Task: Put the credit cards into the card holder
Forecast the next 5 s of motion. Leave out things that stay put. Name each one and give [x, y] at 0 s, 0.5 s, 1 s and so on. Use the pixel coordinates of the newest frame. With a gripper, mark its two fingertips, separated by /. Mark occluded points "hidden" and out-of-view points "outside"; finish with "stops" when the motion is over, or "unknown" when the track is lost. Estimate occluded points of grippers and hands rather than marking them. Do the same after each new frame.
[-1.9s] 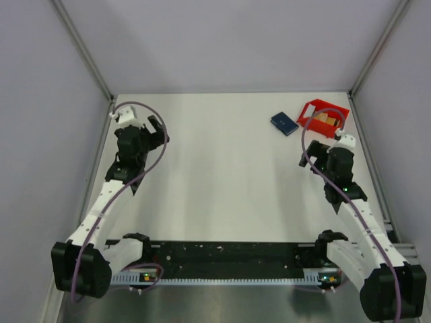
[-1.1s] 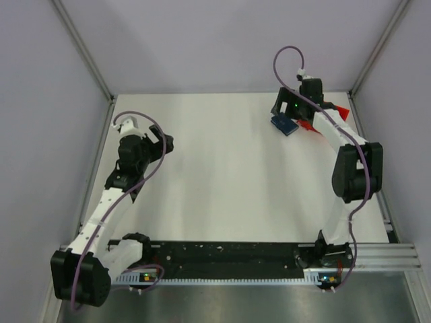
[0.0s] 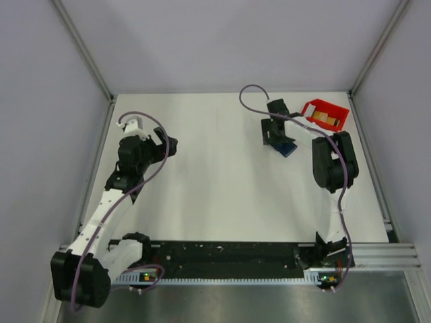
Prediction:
dark blue card holder: [283, 145] [278, 157] [276, 163] [275, 163] [273, 163] [268, 163] [270, 166] [273, 168] stops
robot's left gripper: [156, 148]/[175, 140] [158, 152]/[178, 145] [170, 153]/[188, 149] [201, 163]/[219, 163] [202, 161]/[219, 161] [202, 160]/[219, 160] [202, 160]/[219, 160] [185, 160]/[204, 154] [213, 166]/[229, 164] [223, 166]/[238, 164] [210, 162]/[228, 159]
robot's right gripper: [268, 145]/[284, 143] [270, 158]/[271, 157] [265, 155]/[280, 153] [275, 161]/[289, 163] [276, 161]/[290, 163] [281, 162]/[282, 163] [280, 159]/[280, 159] [276, 171]/[281, 171] [274, 165]/[286, 166] [277, 171]/[279, 171] [278, 164]/[278, 164]

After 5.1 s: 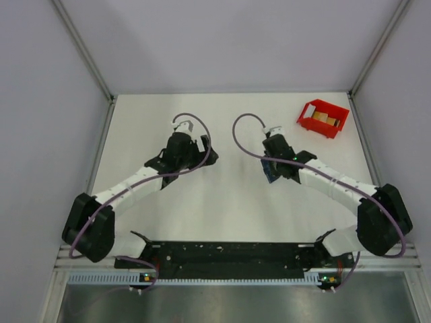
dark blue card holder: [273, 169] hidden hidden hidden [235, 184] [230, 184] [227, 184] [226, 185] [225, 185] [226, 186] [228, 188]
robot's left gripper: [196, 159]/[216, 155] [149, 169]/[167, 156] [138, 171]/[157, 157] [182, 172]/[202, 168] [204, 181]/[221, 179] [208, 179]/[220, 178] [210, 182]/[224, 182] [214, 183]/[221, 184] [219, 182]/[220, 182] stops
robot's right gripper: [278, 167]/[278, 167] [256, 174]/[256, 174] [227, 192]/[234, 187] [247, 180]/[257, 177] [239, 193]/[246, 192] [226, 205]/[232, 203] [233, 177]/[239, 176] [231, 182]/[235, 180] [232, 189]/[235, 188] [230, 190]/[232, 190] [231, 186]/[234, 185]

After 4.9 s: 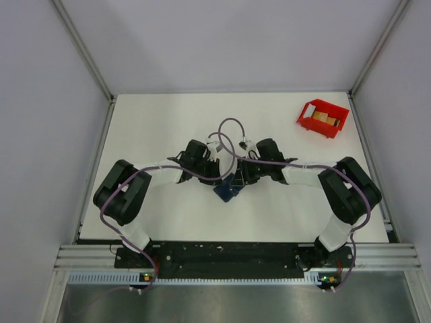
dark blue card holder: [228, 188] [228, 189] [228, 192] [222, 195] [216, 198] [219, 196] [221, 195] [222, 196] [222, 199] [221, 200] [225, 193]
robot's left gripper: [222, 183]/[223, 183] [222, 184]/[223, 184] [222, 185]/[223, 185] [222, 184]/[223, 185] [220, 182]/[220, 182] [210, 184]/[218, 185] [216, 188]/[216, 188] stops
robot's right gripper: [230, 184]/[234, 183] [231, 191]/[233, 190] [232, 194]/[233, 194] [226, 197]/[227, 197] [219, 201]/[219, 201] [222, 198]/[222, 198] [226, 196]/[226, 196] [224, 197]/[225, 196] [223, 199]/[223, 199] [219, 210]/[219, 210] [225, 196]/[225, 196]

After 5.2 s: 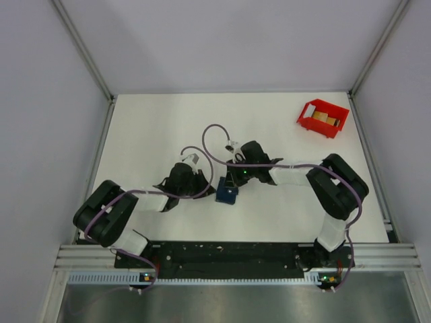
dark blue card holder: [227, 190] [228, 190] [230, 190] [230, 189] [231, 194] [231, 198] [231, 200] [229, 201] [227, 199] [226, 191] [226, 190]
robot's left gripper: [213, 191]/[215, 190] [215, 192]/[224, 190] [220, 192]/[228, 191] [226, 191]/[226, 191] [228, 193]/[228, 193] [228, 198]/[228, 198] [228, 199]/[228, 199] [226, 201]/[227, 201] [225, 203]/[225, 203] [223, 192]/[223, 192] [204, 188]/[223, 186]
robot's right gripper: [224, 185]/[225, 185] [234, 184]/[238, 183] [235, 190]/[240, 188] [233, 188]/[237, 187] [237, 191]/[241, 189] [232, 196]/[235, 193] [234, 201]/[236, 199] [232, 203]/[233, 202] [230, 204]/[230, 204] [231, 219]/[231, 219] [256, 161]/[271, 159]

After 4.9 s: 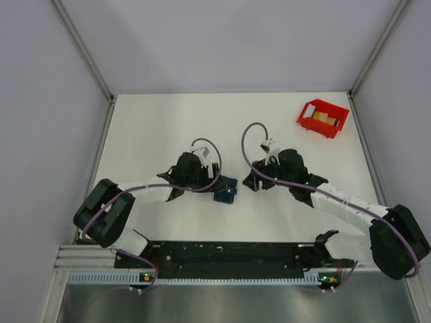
red plastic bin: [323, 118] [323, 118] [323, 118] [322, 118] [316, 124] [304, 143] [302, 150] [302, 150] [300, 151] [297, 153] [294, 154]
robot's left gripper: [210, 187]/[226, 186] [199, 167]/[220, 166] [198, 163]/[218, 163] [196, 163]/[217, 163] [196, 164]/[217, 164] [199, 166]/[219, 165] stops
robot's right gripper: [244, 181]/[255, 177] [281, 111]/[298, 115] [300, 106]/[318, 110] [293, 117]/[310, 117] [291, 127]/[302, 125] [285, 153]/[294, 151] [285, 153]/[295, 152] [281, 152]/[292, 152] [278, 155]/[289, 155] [279, 154]/[286, 154] [280, 154]/[282, 154]

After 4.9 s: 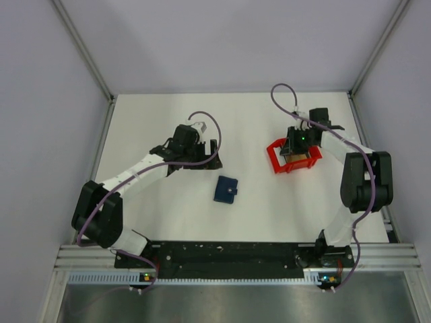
black credit card: [285, 155] [283, 155] [282, 154] [285, 141] [231, 174] [232, 179] [235, 182] [240, 186] [239, 190] [235, 190] [233, 187]
robot's left gripper: [201, 165]/[221, 165] [201, 166]/[221, 166] [201, 166]/[221, 166] [198, 165]/[219, 164] [170, 172]/[190, 162] [166, 177]/[186, 167] [172, 177]/[192, 169] [191, 181]/[198, 179] [203, 187]/[208, 186] [209, 194]/[209, 194] [214, 195]/[214, 195]
robot's right gripper: [280, 154]/[282, 154] [282, 154]/[283, 154] [281, 154]/[281, 154] [287, 140]/[287, 140] [230, 172]/[230, 172] [228, 177]/[228, 177] [236, 177]/[236, 177] [243, 186]/[243, 186] [241, 188]/[241, 188] [236, 188]/[236, 188] [229, 186]/[229, 186]

